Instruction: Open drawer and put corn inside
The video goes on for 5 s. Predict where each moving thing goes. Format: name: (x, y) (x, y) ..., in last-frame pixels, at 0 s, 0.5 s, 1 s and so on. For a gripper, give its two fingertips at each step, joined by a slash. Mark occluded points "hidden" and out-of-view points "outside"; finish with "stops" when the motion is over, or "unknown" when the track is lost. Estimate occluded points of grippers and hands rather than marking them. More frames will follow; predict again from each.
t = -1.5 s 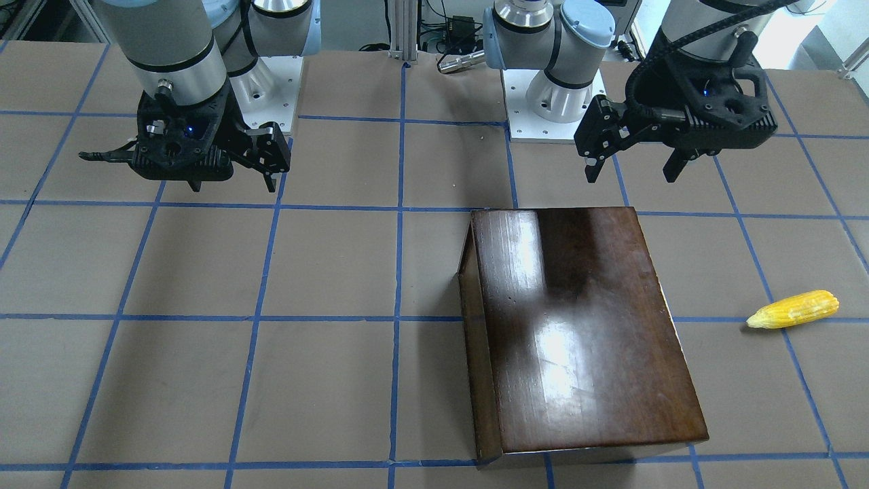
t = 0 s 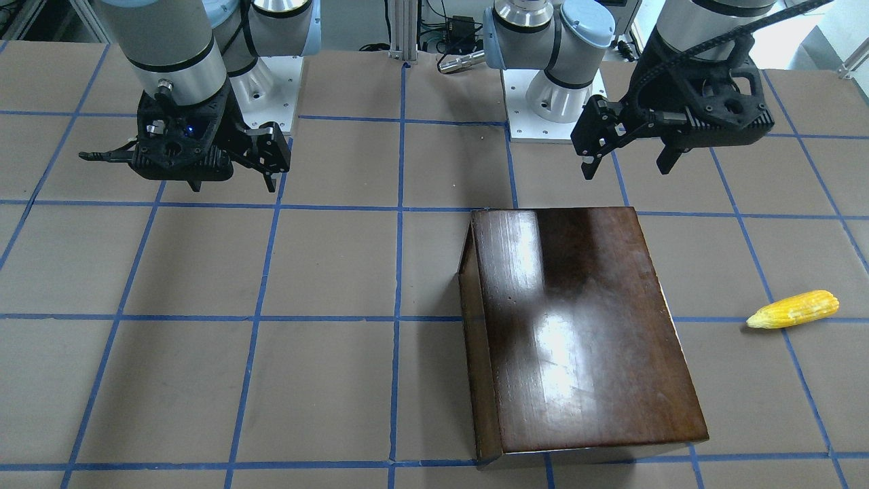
robot's left gripper: (656, 170)/(587, 174) (658, 167)/(588, 168) (660, 172)/(590, 170) (678, 188)/(610, 185) (736, 226)/(676, 224) (764, 274)/(710, 266) (746, 303)/(699, 294) (722, 321)/(680, 311) (712, 328)/(672, 317) (705, 329)/(666, 319) (700, 328)/(661, 320)

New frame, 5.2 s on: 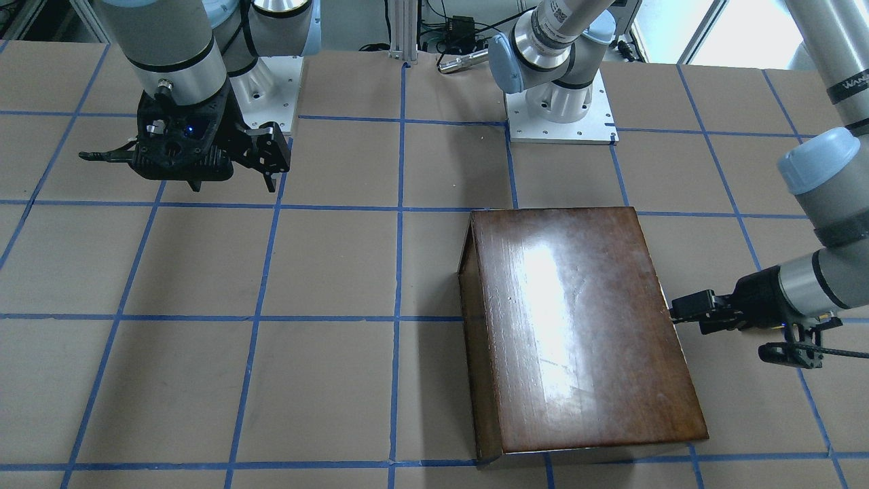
dark wooden cabinet: (577, 333) (577, 333) (577, 333) (583, 335) (588, 336) (597, 337) (608, 339) (618, 340) stops
wooden drawer with white handle: hidden hidden (673, 325) (685, 324) (697, 324) (708, 322) (719, 320) (730, 318) (733, 317) (737, 317) (740, 316)
robot's left gripper: (696, 328)/(658, 321) (695, 331)/(658, 324) (710, 335)/(672, 329) (727, 331)/(691, 327) (741, 328)/(707, 326) (750, 324)/(716, 323) (772, 317)/(737, 316) (778, 317)/(743, 316) (784, 316)/(748, 315) (795, 315)/(757, 315) (802, 313)/(763, 313)

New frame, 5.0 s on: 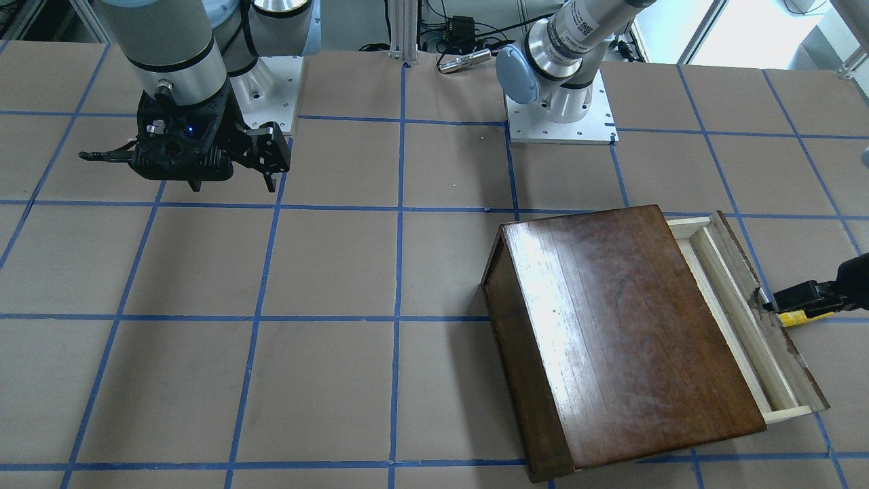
yellow corn cob: (794, 310) (794, 310) (794, 310) (794, 310) (794, 310) (794, 310) (794, 311) (795, 314) (804, 319) (814, 322) (832, 311)
robot's left gripper: (802, 313)/(763, 313) (823, 310)/(781, 310) (855, 294)/(807, 284) (853, 300)/(804, 275) (837, 311)/(794, 279) (820, 335)/(781, 298) (819, 320)/(784, 284) (810, 317)/(778, 284) (801, 312)/(786, 297) (832, 312)/(820, 301) outside

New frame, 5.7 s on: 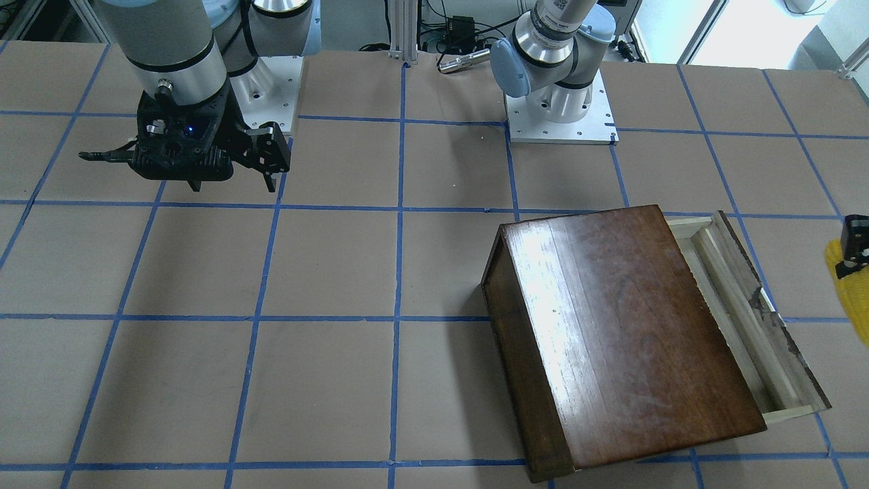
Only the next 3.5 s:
yellow corn cob: (857, 296) (810, 309) (780, 307) (751, 305) (736, 304) (728, 304) (720, 304) (717, 304)
robot's left gripper: (861, 279)/(842, 275) (782, 286)/(767, 285) (737, 283)/(724, 284) (734, 280)/(715, 281) (765, 273)/(717, 275) (787, 261)/(733, 264) (774, 223)/(710, 222) (675, 185)/(604, 177)

